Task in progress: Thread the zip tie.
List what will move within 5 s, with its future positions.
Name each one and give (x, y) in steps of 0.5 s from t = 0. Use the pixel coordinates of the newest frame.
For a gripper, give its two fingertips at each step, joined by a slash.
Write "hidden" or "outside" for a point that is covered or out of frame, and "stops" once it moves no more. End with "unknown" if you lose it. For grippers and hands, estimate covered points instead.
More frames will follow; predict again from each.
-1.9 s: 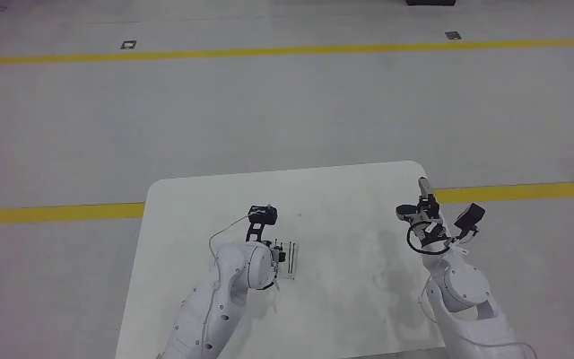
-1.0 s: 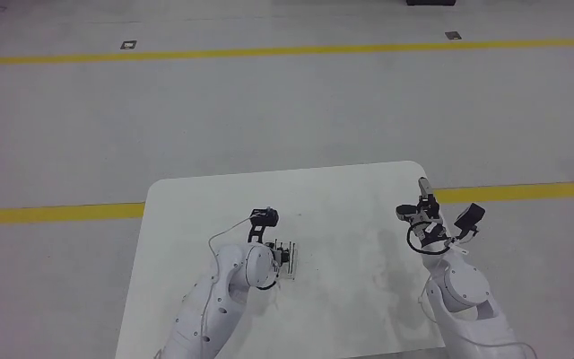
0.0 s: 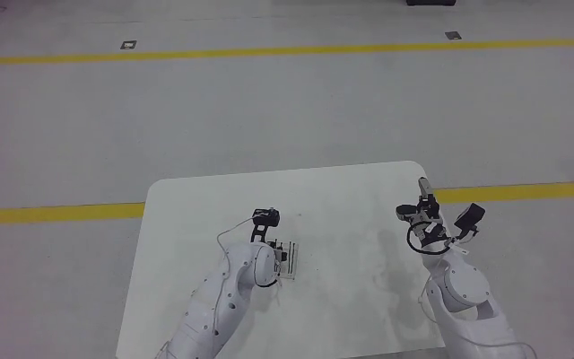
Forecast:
black zip tie: (274, 256) (274, 255) (274, 255) (274, 255) (275, 255) (276, 255) (280, 252) (286, 251) (295, 249) (303, 256) (310, 265)
left gripper: (287, 257)/(272, 257) (286, 256)/(271, 257) (285, 256)/(271, 257) (285, 256)/(273, 257) (284, 257)/(275, 258) (283, 258)/(277, 258) (285, 254)/(280, 255) (291, 252)/(287, 253) (299, 249)/(295, 250) (306, 255)/(303, 256) (314, 263)/(310, 265)
right gripper: (422, 178)/(397, 211) (422, 178)/(397, 211) (422, 178)/(397, 211) (422, 178)/(397, 211) (422, 178)/(397, 211) (422, 178)/(397, 211) (422, 178)/(397, 211) (422, 178)/(397, 211) (384, 192)/(368, 216) (363, 209)/(351, 230) (348, 226)/(339, 245)

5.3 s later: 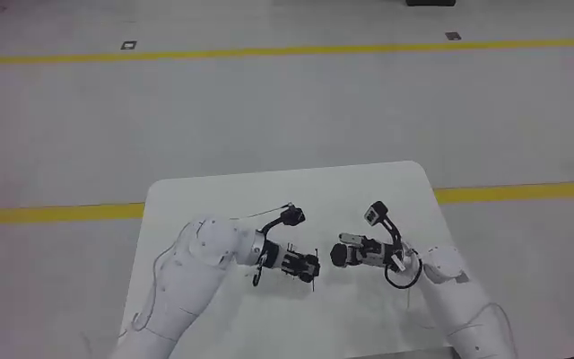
black zip tie: (315, 270) (315, 274) (315, 276) (314, 277) (314, 278) (314, 273) (317, 256) (324, 236) (327, 224) (323, 221) (322, 222)
left gripper: (318, 268)/(315, 270) (319, 272)/(315, 274) (319, 275)/(315, 277) (319, 277)/(315, 278) (318, 278)/(314, 279) (320, 274)/(311, 276) (323, 257)/(305, 264) (320, 234)/(303, 248) (315, 221)/(306, 241) (317, 220)/(310, 240) (316, 213)/(311, 238)
right gripper: (340, 236)/(332, 255) (330, 238)/(325, 253) (321, 242)/(320, 253) (315, 251)/(316, 256) (313, 254)/(314, 257) (314, 250)/(316, 253) (321, 236)/(322, 240) (332, 221)/(331, 226) (336, 212)/(335, 218) (331, 212)/(330, 218) (328, 215)/(327, 219)

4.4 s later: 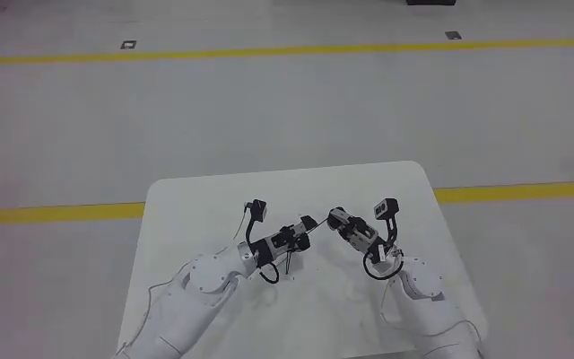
black zip tie: (324, 221) (322, 222) (320, 223) (315, 224) (309, 226) (304, 228) (303, 229) (302, 230) (300, 231) (294, 229) (293, 227)
left gripper: (317, 221)/(309, 241) (316, 215)/(310, 238) (316, 208)/(311, 236) (316, 211)/(312, 235) (316, 214)/(314, 233) (317, 216)/(315, 232) (315, 219)/(314, 231) (312, 221)/(313, 230) (310, 223)/(312, 229) (305, 221)/(307, 225) (304, 219)/(306, 223)
right gripper: (331, 212)/(330, 217) (329, 214)/(328, 219) (326, 216)/(326, 221) (324, 217)/(323, 222) (321, 219)/(320, 223) (318, 220)/(317, 224) (318, 220)/(317, 225) (317, 220)/(316, 225) (317, 221)/(316, 225) (333, 214)/(331, 229) (345, 212)/(340, 232)

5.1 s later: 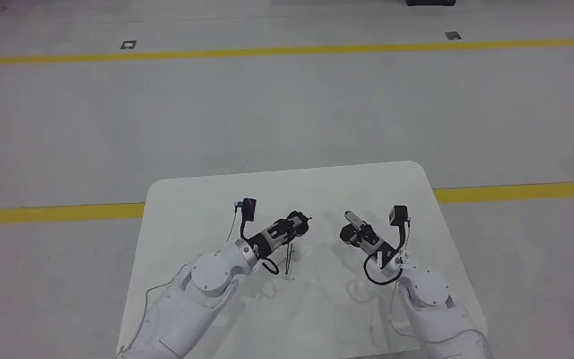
black zip tie: (293, 227) (267, 228) (241, 228) (220, 230) (213, 232) (213, 232) (213, 232) (213, 232) (213, 232) (199, 230) (190, 229)
left gripper: (304, 219)/(306, 223) (277, 220)/(279, 223) (251, 220)/(253, 224) (230, 222)/(232, 226) (223, 224)/(225, 228) (223, 224)/(225, 228) (223, 224)/(225, 228) (223, 224)/(225, 228) (223, 224)/(225, 227) (209, 222)/(211, 225) (200, 221)/(202, 224)
right gripper: (346, 213)/(342, 232) (346, 213)/(342, 232) (346, 213)/(342, 232) (343, 212)/(339, 232) (322, 218)/(325, 233) (286, 230)/(301, 238) (275, 244)/(289, 248) (269, 247)/(282, 250) (260, 250)/(273, 251) (256, 252)/(269, 253) (254, 255)/(266, 256)

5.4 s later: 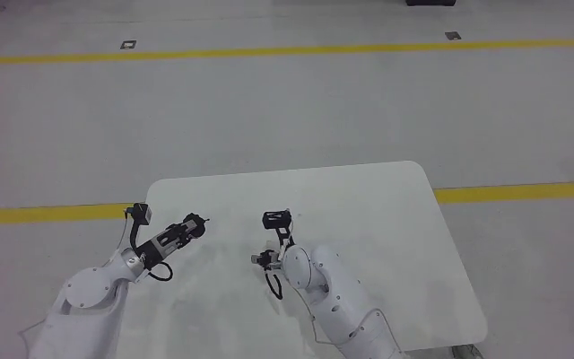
black zip tie: hidden hidden hidden hidden hidden hidden hidden hidden (291, 231) (290, 226) (278, 207)
right gripper: (252, 259)/(263, 259) (262, 259)/(272, 259) (267, 260)/(275, 260) (269, 260)/(275, 260) (268, 261)/(273, 261) (269, 260)/(273, 260) (276, 250)/(279, 251) (283, 239)/(285, 241) (288, 230)/(289, 232) (287, 224)/(288, 227) (275, 204)/(276, 208)

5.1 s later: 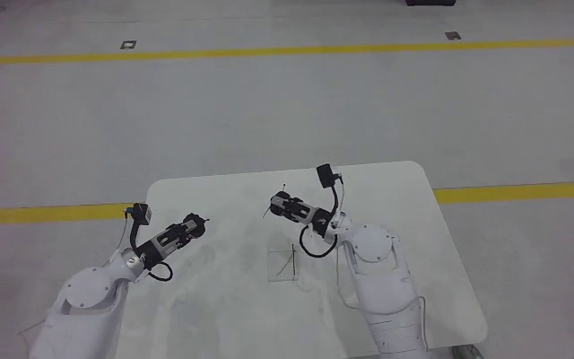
black zip tie: (190, 229) (190, 229) (199, 231) (208, 233) (217, 235) (219, 236) (223, 243) (229, 249) stops
black zip tie: (275, 202) (260, 197) (263, 203) (267, 209) (270, 215) (272, 216) (274, 218) (276, 218) (271, 218) (265, 221) (263, 223)
left gripper: (200, 221)/(202, 224) (200, 221)/(202, 224) (208, 222)/(210, 226) (217, 224)/(219, 227) (225, 225)/(227, 229) (227, 226)/(229, 230) (232, 233)/(233, 236) (236, 239)/(238, 243) stops
right gripper: (272, 199)/(273, 203) (257, 194)/(258, 197) (260, 200)/(262, 204) (263, 207)/(265, 211) (266, 214)/(268, 217) (269, 214)/(270, 218) (272, 216)/(273, 219) (272, 216)/(273, 219) (268, 215)/(269, 219) (263, 217)/(264, 221) (261, 219)/(262, 223)

